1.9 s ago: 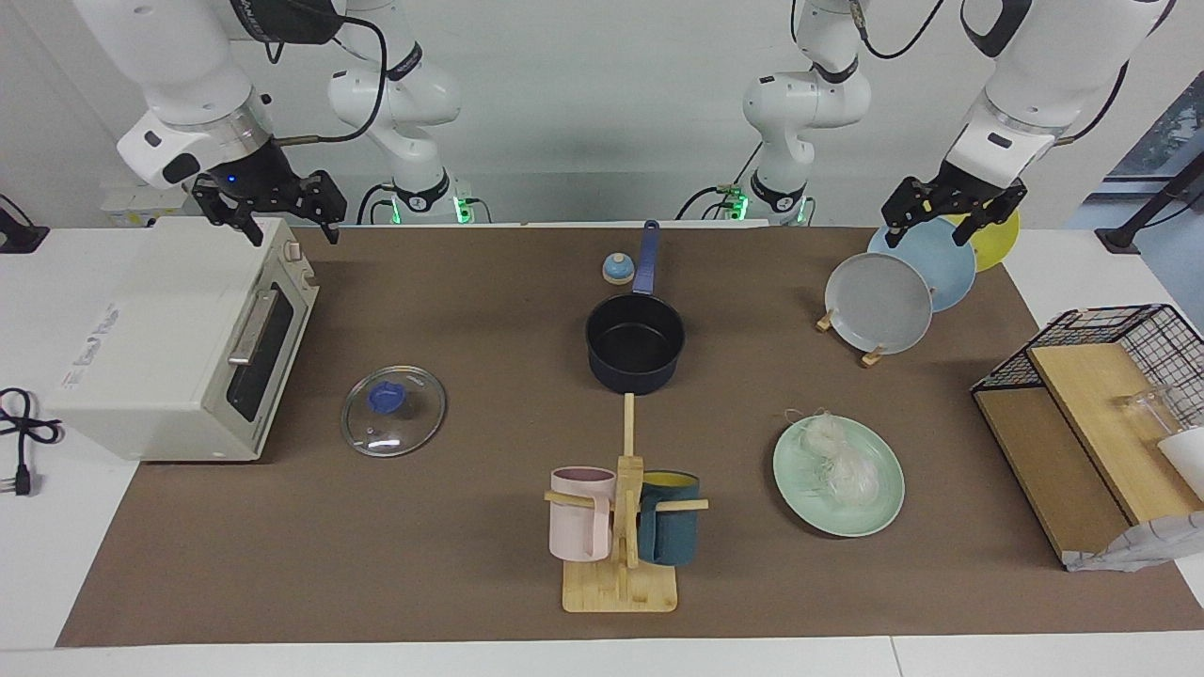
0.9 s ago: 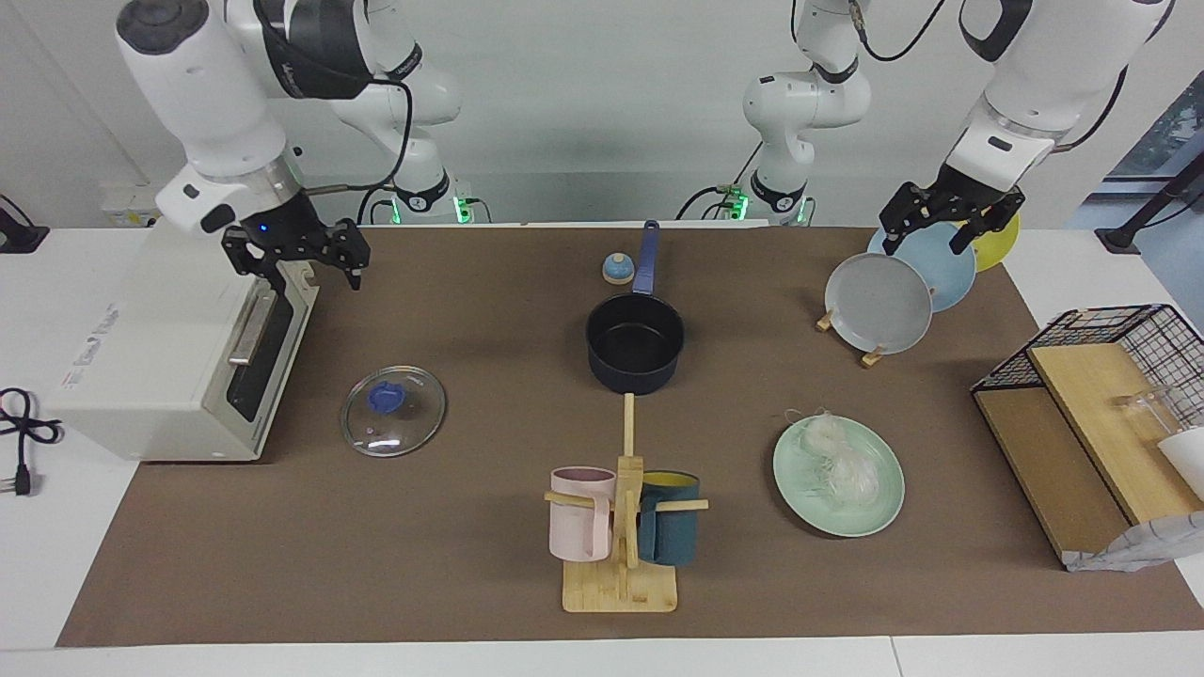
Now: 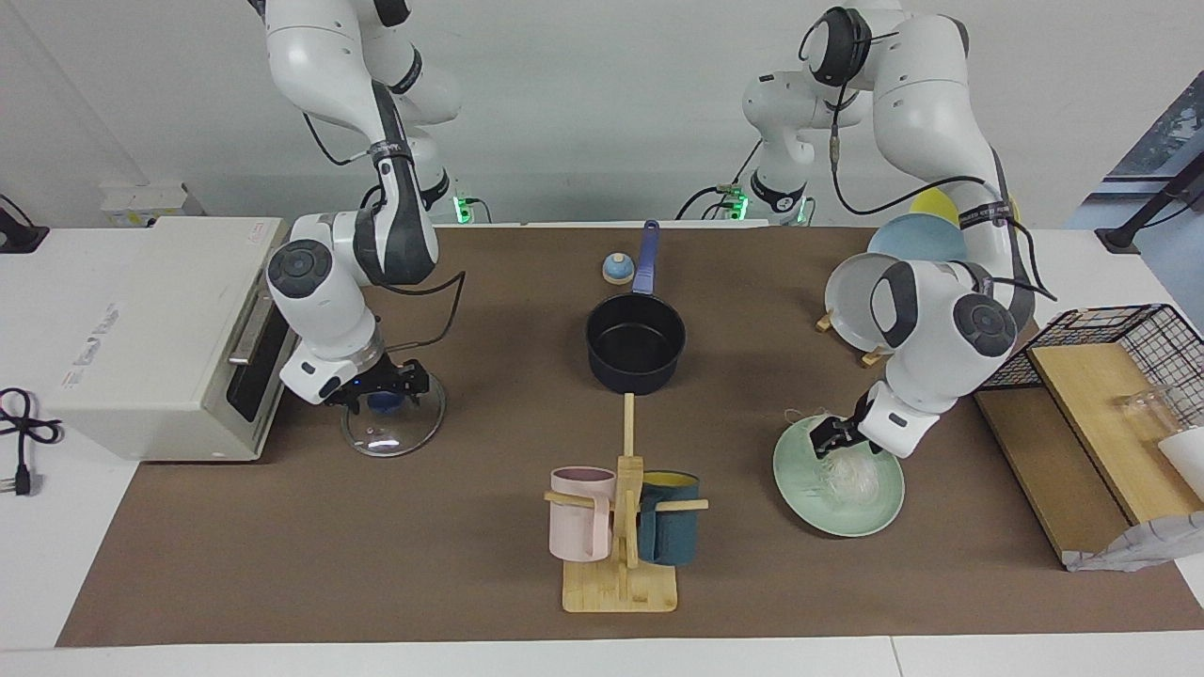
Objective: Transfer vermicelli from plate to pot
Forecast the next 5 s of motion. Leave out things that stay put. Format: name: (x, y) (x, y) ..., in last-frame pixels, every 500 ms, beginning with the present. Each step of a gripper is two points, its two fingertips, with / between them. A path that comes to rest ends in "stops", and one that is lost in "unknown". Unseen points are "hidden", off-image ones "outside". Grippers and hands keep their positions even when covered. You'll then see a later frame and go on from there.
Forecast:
white vermicelli bundle: (841, 461) (841, 461) (841, 455) (823, 397) (723, 284) (637, 301) (636, 337) stops
glass lid with blue knob: (393, 410) (393, 410) (395, 410) (396, 408) (395, 392) (413, 335) (453, 317) (478, 314) (551, 308) (627, 308) (633, 324)
robot's left gripper: (824, 457)/(875, 451) (830, 478)/(869, 473) (846, 478)/(857, 476) (853, 419)/(862, 417) (735, 291)/(744, 290) (639, 313)/(647, 312) (639, 348)/(647, 347) (647, 341)/(679, 339) (804, 314)/(861, 311) (865, 278)/(924, 276) (874, 250)/(936, 247)
robot's right gripper: (360, 410)/(415, 402) (367, 407)/(419, 396) (372, 408)/(415, 398) (376, 408)/(412, 399) (372, 390)/(411, 380) (394, 322)/(435, 311) (428, 310)/(470, 302) (441, 307)/(482, 300) (551, 295)/(590, 291) (616, 305)/(652, 304) (619, 322)/(655, 321)

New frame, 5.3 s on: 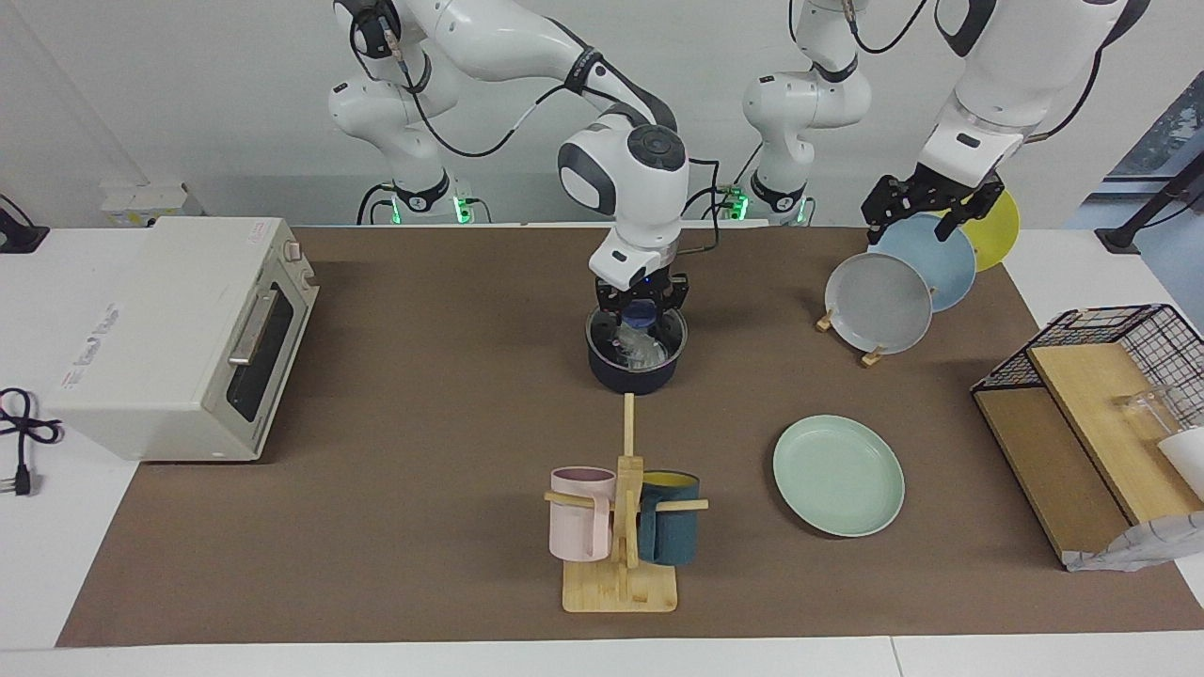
robot's right gripper: (619, 323)/(655, 322) (619, 324)/(655, 323) (612, 322)/(662, 321) (561, 324)/(619, 326) (389, 262)/(456, 267) (316, 238)/(385, 241) (295, 245)/(364, 247) (283, 246)/(350, 248) (272, 244)/(339, 247) stops

